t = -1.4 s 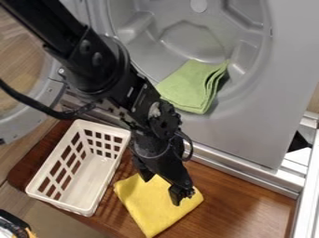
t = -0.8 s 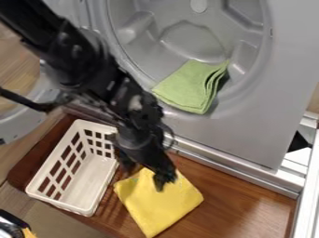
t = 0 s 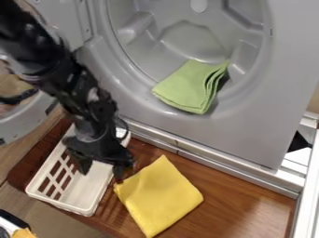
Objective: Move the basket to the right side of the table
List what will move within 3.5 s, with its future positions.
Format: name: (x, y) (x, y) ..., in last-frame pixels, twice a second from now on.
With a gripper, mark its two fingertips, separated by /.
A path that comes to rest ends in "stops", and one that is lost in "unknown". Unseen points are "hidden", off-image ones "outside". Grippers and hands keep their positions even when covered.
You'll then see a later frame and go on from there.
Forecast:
white plastic basket: (79, 167) (79, 167) (79, 167) (85, 169) (118, 170) (183, 187) (204, 199) (226, 210)
black robot gripper: (84, 174)/(119, 181) (91, 176)/(116, 183) (98, 178)/(114, 185) (106, 175)/(119, 182) (142, 173)/(155, 180) (206, 197)/(221, 203) (221, 215)/(245, 219) (235, 234)/(270, 235)

